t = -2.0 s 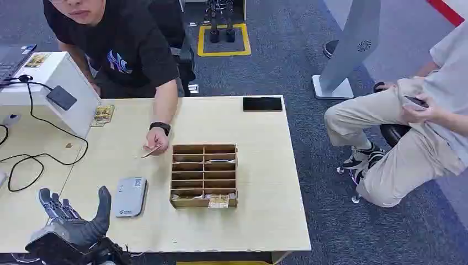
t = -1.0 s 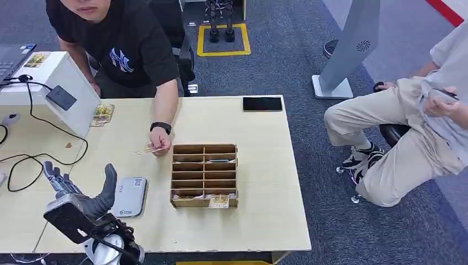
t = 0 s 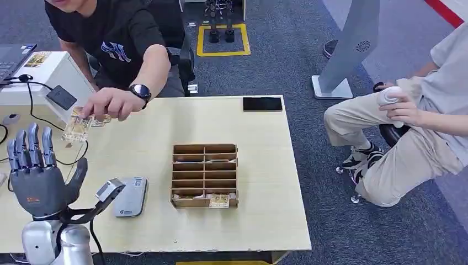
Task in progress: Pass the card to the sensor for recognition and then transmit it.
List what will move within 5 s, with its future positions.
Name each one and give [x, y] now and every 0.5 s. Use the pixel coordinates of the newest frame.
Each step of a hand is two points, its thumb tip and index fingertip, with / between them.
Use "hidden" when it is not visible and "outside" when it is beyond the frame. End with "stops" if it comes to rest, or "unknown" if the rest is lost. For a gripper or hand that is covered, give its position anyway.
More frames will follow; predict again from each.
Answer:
yellow printed card: [78, 125] [66, 144] [53, 137] [53, 131] [45, 131] [46, 136] [67, 143] [94, 147] [108, 153] [121, 166] [117, 176]
grey card reader: [130, 197] [130, 197] [130, 197] [130, 197] [130, 197] [131, 196] [131, 195] [137, 194] [142, 193] [145, 191] [146, 190]
white handheld controller: [393, 105] [393, 103] [395, 102] [395, 104] [410, 100] [422, 97] [420, 99] [400, 110] [389, 122] [383, 134] [384, 139]
left robot hand: [83, 160]/[48, 129] [64, 160]/[29, 116] [56, 152]/[1, 108] [52, 141]/[33, 125] [42, 139]/[38, 134] [42, 144]/[38, 141] [64, 152]/[57, 150] [92, 155]/[88, 150] [105, 162]/[103, 155] [118, 174]/[117, 168] [116, 182]/[115, 176]
human hand with wristwatch on the left: [89, 113]/[83, 116] [75, 130]/[69, 135] [64, 123]/[58, 128] [63, 119]/[55, 123] [92, 140]/[89, 148] [123, 163]/[126, 176] [125, 166]/[127, 177] [131, 166]/[132, 175] [135, 165]/[138, 174] [138, 167]/[143, 173] [138, 165]/[143, 172]
human hand on the right: [388, 94]/[380, 108] [389, 94]/[380, 107] [390, 94]/[381, 104] [391, 96]/[381, 106] [404, 94]/[396, 100] [415, 91]/[408, 95] [411, 93]/[405, 98] [391, 101]/[387, 109] [380, 116]/[378, 125] [378, 130]/[375, 138] [380, 136]/[380, 144]

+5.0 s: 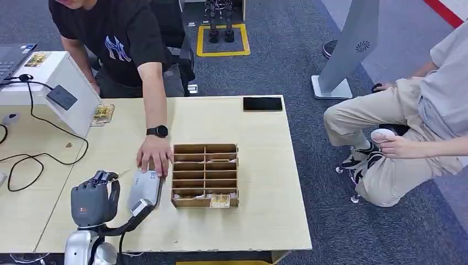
yellow printed card: [117, 176] [116, 184] [117, 185] [118, 187] [120, 186] [122, 188] [122, 181] [121, 174] [121, 168] [110, 145] [97, 124]
grey card reader: [146, 190] [135, 188] [132, 190] stops
white handheld controller: [384, 139] [387, 143] [386, 141] [386, 139] [384, 141] [377, 146] [390, 124] [403, 102] [415, 81] [400, 77] [395, 75]
left robot hand: [116, 182]/[115, 176] [112, 188]/[112, 182] [113, 190]/[113, 183] [113, 192]/[113, 185] [116, 191]/[116, 184] [118, 192]/[118, 186] [118, 186]/[115, 181] [118, 180]/[112, 177] [118, 173]/[109, 172] [107, 154]/[98, 152] [94, 135]/[85, 133]
human hand with wristwatch on the left: [138, 165]/[143, 172] [133, 161]/[134, 171] [132, 161]/[133, 172] [132, 162]/[132, 173] [138, 159]/[143, 161] [139, 158]/[143, 161] [138, 157]/[143, 162] [138, 156]/[143, 163] [137, 155]/[143, 163] [119, 122]/[132, 140] [110, 112]/[109, 123]
human hand on the right: [380, 136]/[380, 144] [385, 141]/[382, 149] [383, 139]/[381, 146] [381, 137]/[380, 144] [380, 138]/[377, 146] [372, 143]/[371, 150] [390, 121]/[382, 125] [408, 98]/[393, 100] [426, 75]/[404, 75] [408, 70]/[389, 72] [403, 66]/[383, 69]

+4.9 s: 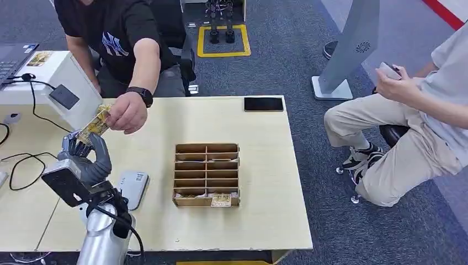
yellow printed card: [96, 124] [102, 123] [105, 118] [102, 113] stops
white handheld controller: [390, 76] [416, 70] [447, 68] [453, 75] [453, 77] [454, 79] [443, 84] [422, 93] [417, 95] [411, 96] [405, 102]
left robot hand: [93, 135]/[84, 134] [100, 132]/[90, 130] [111, 133]/[88, 121] [115, 135]/[64, 119] [100, 137]/[63, 122] [85, 139]/[62, 126] [151, 211]/[131, 149] [200, 239]/[195, 180] [195, 227]/[198, 184] [192, 221]/[195, 181] [190, 214]/[190, 176]
human hand with wristwatch on the left: [109, 112]/[107, 124] [115, 110]/[114, 121] [118, 109]/[117, 117] [107, 105]/[106, 116] [108, 109]/[109, 118] [109, 113]/[111, 120] [128, 128]/[132, 132] [163, 140]/[171, 141] [173, 148]/[182, 145] [168, 150]/[178, 148] [163, 153]/[174, 156]
human hand on the right: [397, 67]/[378, 71] [426, 63]/[404, 63] [462, 64]/[439, 59] [464, 70]/[444, 67] [464, 72]/[446, 68] [464, 74]/[448, 69] [449, 80]/[435, 78] [410, 89]/[411, 96] [405, 90]/[407, 98] [400, 92]/[401, 101] [394, 99]/[397, 107]

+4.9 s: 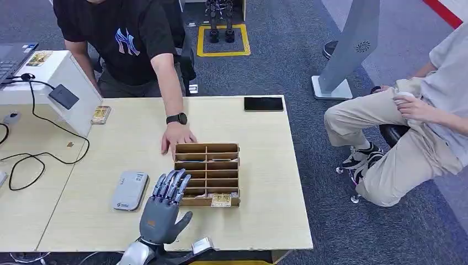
white handheld controller: [406, 101] [403, 108] [405, 106] [406, 104] [405, 106] [407, 107] [416, 105] [416, 107] [417, 106] [413, 104] [405, 103]
left robot hand: [190, 213]/[189, 175] [191, 219]/[192, 182] [181, 209]/[177, 172] [171, 199]/[162, 162] [169, 195]/[164, 174] [168, 193]/[169, 189] [167, 196]/[165, 186] [164, 197]/[144, 166] [163, 203]/[144, 169] [168, 211]/[149, 175] [177, 214]/[163, 178]
human hand on the right: [395, 97]/[397, 106] [393, 105]/[395, 113] [395, 103]/[395, 111] [397, 102]/[396, 110] [396, 104]/[395, 112] [397, 105]/[396, 113] [407, 102]/[404, 110] [407, 104]/[404, 112] [408, 102]/[405, 110] [404, 99]/[402, 107] [397, 98]/[395, 106]

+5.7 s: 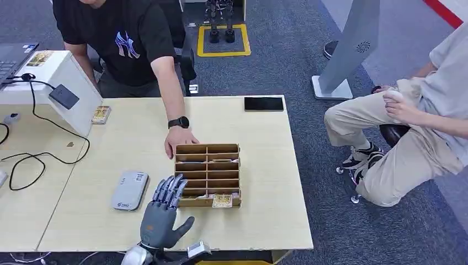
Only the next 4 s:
yellow printed card: [188, 197] [188, 197] [188, 197] [188, 197] [184, 191] [175, 176] [165, 160] [154, 143] [145, 130]
white handheld controller: [394, 101] [391, 100] [391, 102] [390, 103] [396, 94] [411, 72] [426, 49] [388, 57] [357, 64]
left robot hand: [192, 218]/[186, 180] [191, 213]/[187, 176] [190, 209]/[186, 178] [186, 202]/[184, 188] [179, 193]/[178, 188] [167, 179]/[164, 173] [155, 164]/[151, 158] [142, 147]/[139, 141] [132, 134]/[129, 128]
human hand with wristwatch on the left: [170, 157]/[178, 154] [170, 157]/[178, 154] [170, 157]/[178, 154] [170, 157]/[178, 154] [170, 157]/[178, 154] [170, 156]/[177, 154] [170, 154]/[177, 154] [162, 135]/[172, 150] [155, 120]/[168, 146]
human hand on the right: [385, 96]/[385, 104] [382, 95]/[382, 104] [382, 98]/[381, 106] [382, 99]/[380, 106] [388, 90]/[385, 97] [403, 68]/[399, 74] [419, 46]/[412, 51] [388, 51]/[376, 59] [363, 54]/[347, 66]

